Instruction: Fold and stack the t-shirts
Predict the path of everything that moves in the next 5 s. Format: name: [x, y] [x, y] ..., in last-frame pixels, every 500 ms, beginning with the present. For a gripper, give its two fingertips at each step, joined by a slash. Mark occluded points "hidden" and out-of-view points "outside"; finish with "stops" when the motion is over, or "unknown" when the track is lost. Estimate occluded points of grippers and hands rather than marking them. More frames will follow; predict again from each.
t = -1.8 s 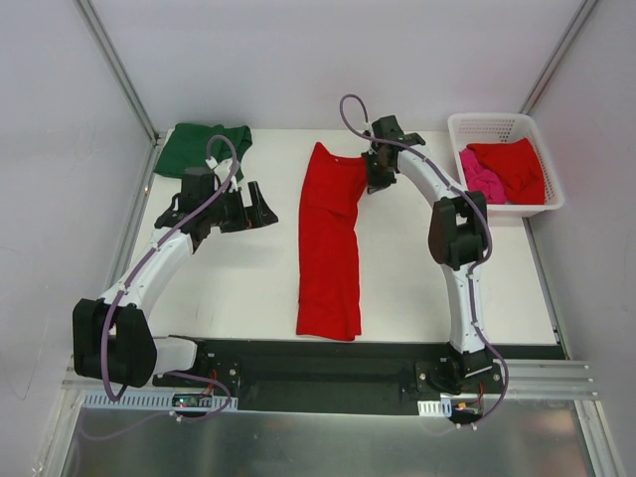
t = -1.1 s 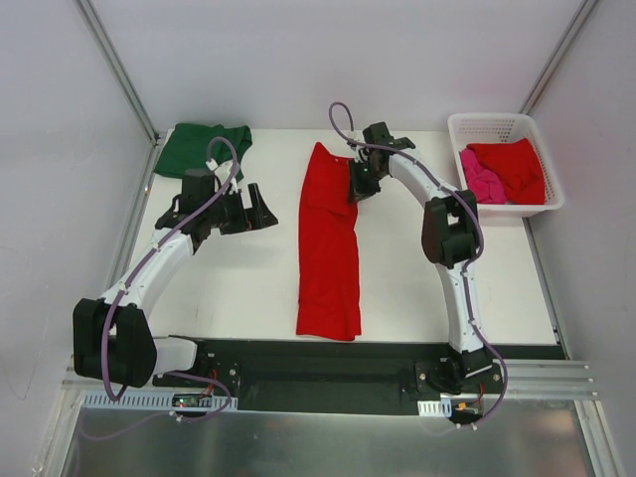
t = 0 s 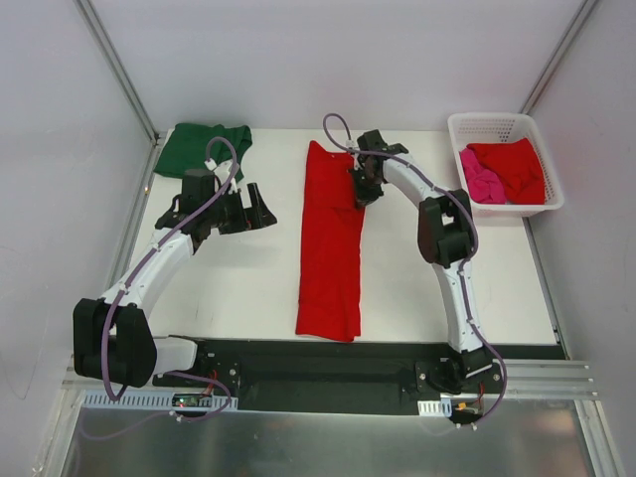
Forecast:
robot's left gripper: [249, 223]/[275, 219] [253, 229]/[277, 226] [269, 290]/[292, 287] [272, 313]/[294, 310] [288, 313]/[308, 312] [296, 315]/[313, 315] [293, 322]/[309, 323] [296, 323]/[312, 324] [297, 323]/[313, 324] stops
robot's right gripper: [358, 208]/[358, 208] [354, 195]/[364, 193] [363, 283]/[381, 281] [363, 322]/[382, 323] [354, 327]/[373, 331] [342, 325]/[360, 329] [344, 327]/[362, 331] [345, 328]/[363, 331] [345, 329]/[363, 332] [345, 329]/[363, 332] [351, 331]/[360, 333]

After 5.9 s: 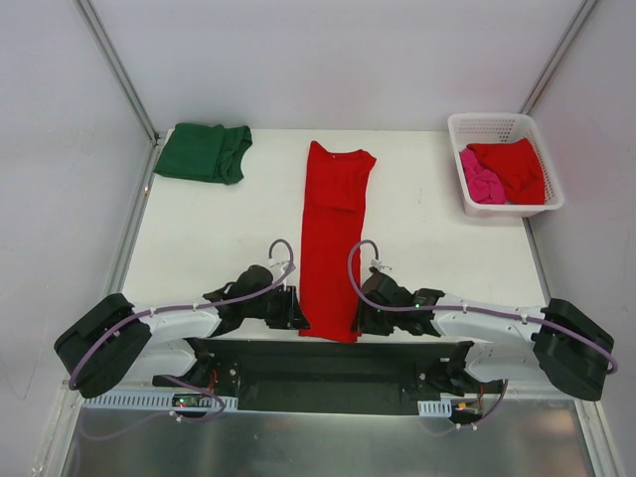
red t-shirt: [332, 241] [332, 241] [332, 240] [333, 234] [334, 226] [335, 214] [333, 210] [334, 207] [335, 204] stops
robot's left gripper: [304, 325]/[309, 326] [305, 326]/[307, 326] [304, 327]/[304, 327] [308, 306]/[308, 306] [307, 291]/[307, 291] [308, 255]/[309, 255] [303, 239]/[304, 239] [309, 219]/[309, 219] [312, 206]/[312, 206] [315, 200]/[315, 200] [296, 201]/[323, 202]
robot's right gripper: [352, 329]/[361, 330] [355, 330]/[355, 330] [355, 328]/[355, 328] [358, 311]/[358, 311] [360, 297]/[360, 297] [366, 264]/[366, 264] [358, 238]/[358, 238] [363, 216]/[363, 216] [364, 210]/[364, 210] [366, 200]/[366, 200] [363, 200]/[374, 201]

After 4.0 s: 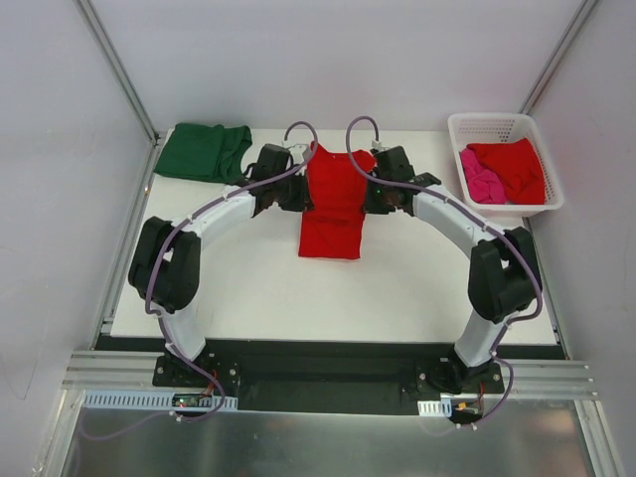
robot's left gripper: [312, 206]/[313, 206] [315, 199]/[315, 200] [295, 201]/[322, 202] [286, 187]/[315, 189] [271, 201]/[301, 203] [235, 194]/[264, 188] [236, 194]/[265, 188] [237, 197]/[266, 190] stops
robot's right gripper: [364, 210]/[364, 210] [365, 200]/[365, 200] [364, 199]/[375, 201] [368, 192]/[379, 193] [349, 221]/[351, 221] [342, 217]/[342, 217] [339, 215]/[339, 215] [337, 196]/[337, 196] [354, 199]/[354, 199] [354, 188]/[361, 186] [353, 193]/[363, 191]

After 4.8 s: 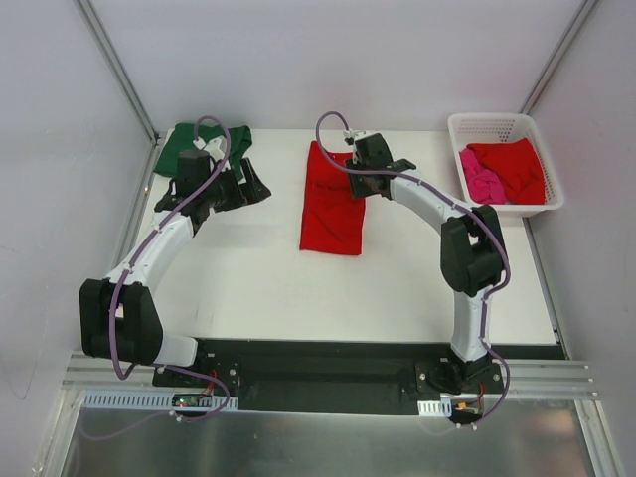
robot's left gripper: [242, 198]/[269, 191] [242, 199]/[270, 192] [242, 200]/[270, 193] [243, 202]/[271, 195] [243, 202]/[271, 195] [244, 202]/[271, 195] [244, 202]/[271, 194] [244, 202]/[271, 194] [244, 203]/[271, 195] [268, 211]/[293, 207] [320, 231]/[325, 231]
robot's right gripper: [354, 192]/[363, 189] [353, 200]/[362, 197] [356, 200]/[364, 196] [357, 192]/[365, 188] [356, 197]/[364, 193] [358, 197]/[360, 196] [359, 197]/[359, 197] [358, 188]/[358, 188] [365, 184]/[365, 184] stops

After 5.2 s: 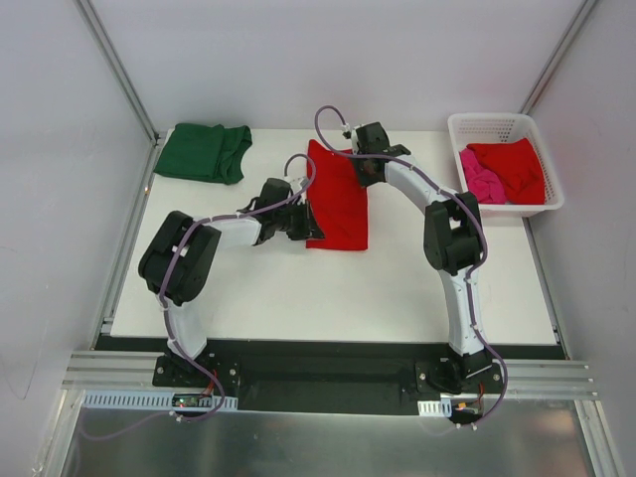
robot's right gripper: [365, 182]/[365, 182] [367, 183]/[367, 183] [370, 175]/[370, 175] [371, 184]/[385, 178] [380, 199]/[396, 197] [370, 256]/[385, 256] [360, 246]/[375, 247] [359, 244]/[373, 244] [362, 239]/[369, 239] [361, 241]/[366, 241] [363, 241]/[363, 241]

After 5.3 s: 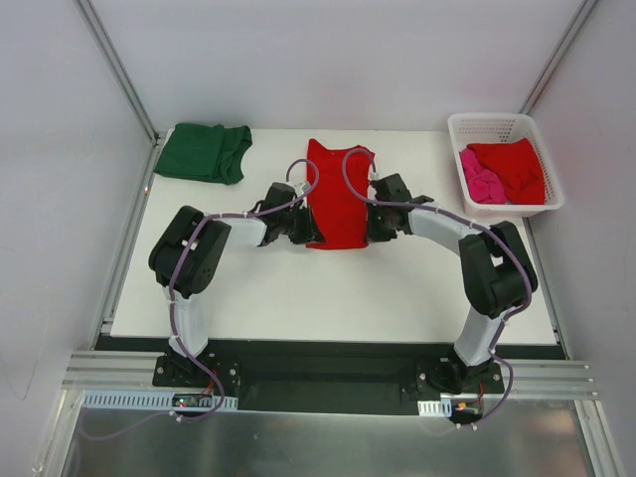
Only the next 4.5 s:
red t-shirt: [338, 197] [339, 196] [339, 195] [338, 196] [338, 198] [338, 198] [336, 201] [328, 219] [324, 226] [324, 227]
robot's left gripper: [325, 240]/[325, 239] [325, 240]/[325, 240] [325, 240]/[325, 240] [324, 239]/[324, 239] [320, 238]/[321, 238] [322, 238]/[322, 238] [327, 238]/[328, 237] [308, 265]/[309, 265] [305, 272]/[306, 272] [305, 273]/[305, 273]
robot's right gripper: [366, 240]/[366, 240] [373, 238]/[373, 238] [380, 228]/[380, 228] [385, 225]/[394, 225] [368, 211]/[368, 211] [355, 199]/[355, 199] [360, 204]/[360, 204] [361, 204]/[362, 204] [351, 206]/[356, 206] [350, 210]/[356, 211]

